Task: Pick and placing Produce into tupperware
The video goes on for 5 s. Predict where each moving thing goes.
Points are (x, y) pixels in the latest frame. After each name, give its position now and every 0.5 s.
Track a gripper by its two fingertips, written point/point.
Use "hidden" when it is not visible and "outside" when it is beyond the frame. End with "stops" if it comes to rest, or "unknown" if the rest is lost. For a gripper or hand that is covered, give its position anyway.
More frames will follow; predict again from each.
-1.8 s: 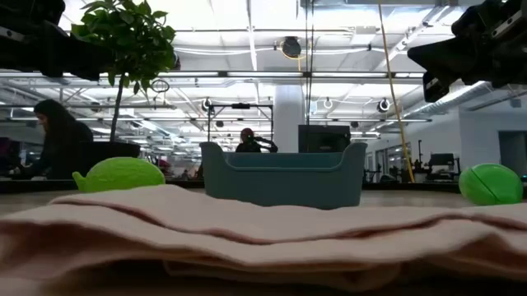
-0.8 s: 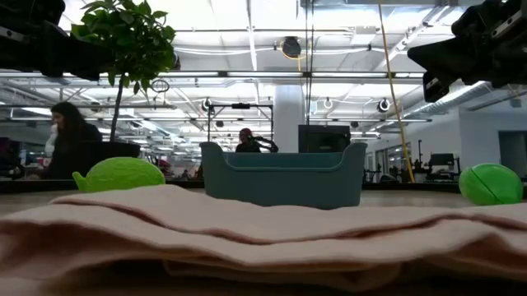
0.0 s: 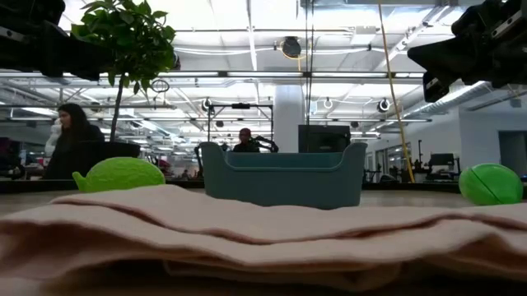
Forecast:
robot's left gripper: (114, 55)/(111, 54) (114, 55)/(111, 54) (114, 55)/(111, 54) (113, 51)/(111, 49) (114, 11)/(112, 8) (140, 13)/(139, 10) (155, 37)/(153, 34) (135, 70)/(132, 67) (142, 99)/(134, 94) (152, 93)/(115, 55) (149, 137)/(102, 102)

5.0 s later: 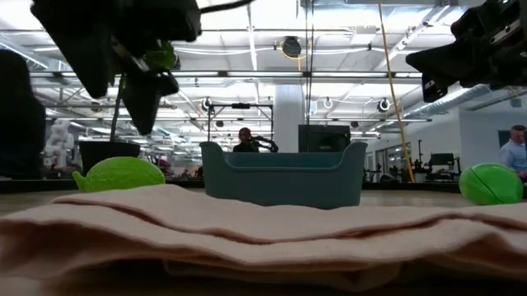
textured yellow-green lime: (122, 178) (122, 178) (122, 178) (122, 178) (123, 177) (124, 168) (133, 129) (158, 66) hidden (210, 0) (237, 18)
robot's left gripper: (149, 137)/(102, 102) (157, 174)/(111, 154) (153, 185)/(108, 173) (150, 205)/(103, 196) (146, 205)/(109, 199) (129, 203)/(95, 197) (157, 144)/(126, 131) (181, 87)/(154, 71) (180, 15)/outside (204, 4)/outside (255, 27)/(246, 1)

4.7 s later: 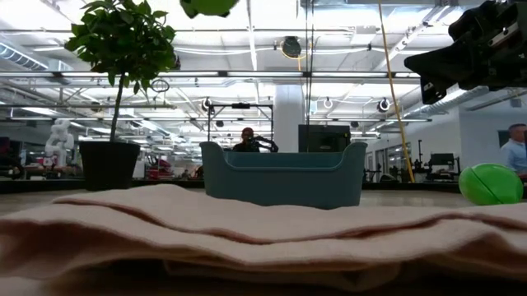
textured yellow-green lime: (210, 0) (255, 30) (262, 89) (268, 112) (272, 133) (277, 138) (278, 148) (276, 156) (274, 158) (270, 161) (266, 170)
robot's left gripper: (228, 13)/outside (268, 51)/(261, 28) (269, 109)/(270, 94) (273, 124)/(281, 113) (279, 154)/(283, 149) (284, 150)/(275, 152) (288, 170)/(283, 174) (287, 172)/(280, 174) (283, 175)/(278, 177) (277, 178)/(271, 180) (275, 191)/(268, 195)

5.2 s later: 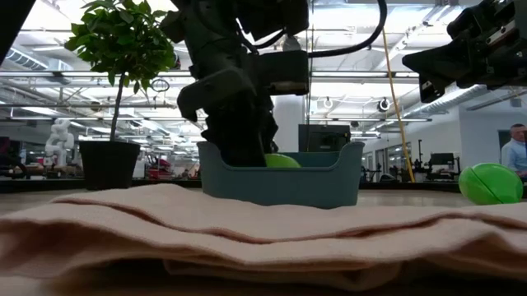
robot's left gripper: (275, 191)/(268, 195) (279, 190)/(270, 194) (283, 174)/(272, 176) (268, 104)/(258, 95) (237, 107)/(236, 107) (217, 12)/(217, 12) outside outside (159, 17)/(159, 17) (146, 51)/(146, 51) (145, 54)/(145, 53)

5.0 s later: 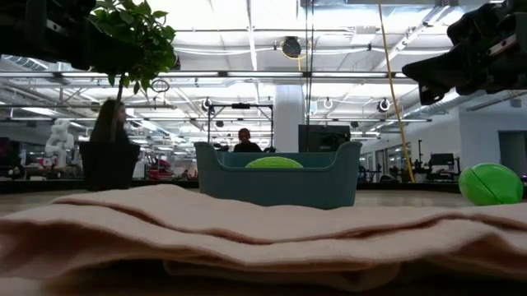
robot's left gripper: (146, 54)/(144, 53) (145, 55)/(145, 55) (146, 56)/(145, 55) (145, 56)/(145, 56) (146, 56)/(144, 55) (145, 60)/(144, 60) (145, 62)/(143, 61) (145, 62)/(143, 61) (144, 66)/(142, 65) stops
robot's right gripper: (405, 71)/(404, 71) (394, 48)/(394, 48) (375, 46)/(375, 46) (389, 66)/(389, 66) (401, 74)/(399, 76) (441, 95)/(407, 102) (493, 134)/(433, 134) (514, 152)/(445, 149) (515, 163)/(443, 158) (514, 158)/(435, 152) (514, 177)/(437, 167)

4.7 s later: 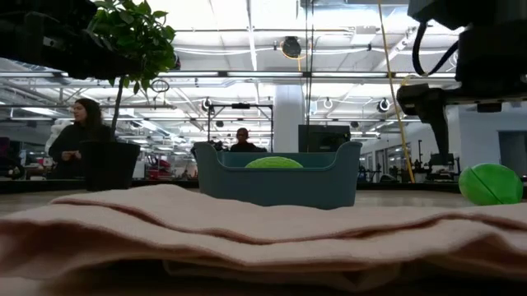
smooth green toy fruit: (491, 185) (489, 185) (481, 185) (477, 185) (480, 185) (458, 156) (432, 120) (412, 86) (416, 70) (381, 36) (358, 20)
robot's right gripper: (525, 170)/(445, 163) (517, 188)/(438, 177) (510, 201)/(435, 189) (505, 205)/(439, 195) (500, 209)/(444, 200) (470, 192)/(422, 182) (445, 144)/(404, 139) (423, 103)/(390, 104) (438, 87)/(407, 97) (376, 28)/(361, 51) (355, 11)/(344, 36)

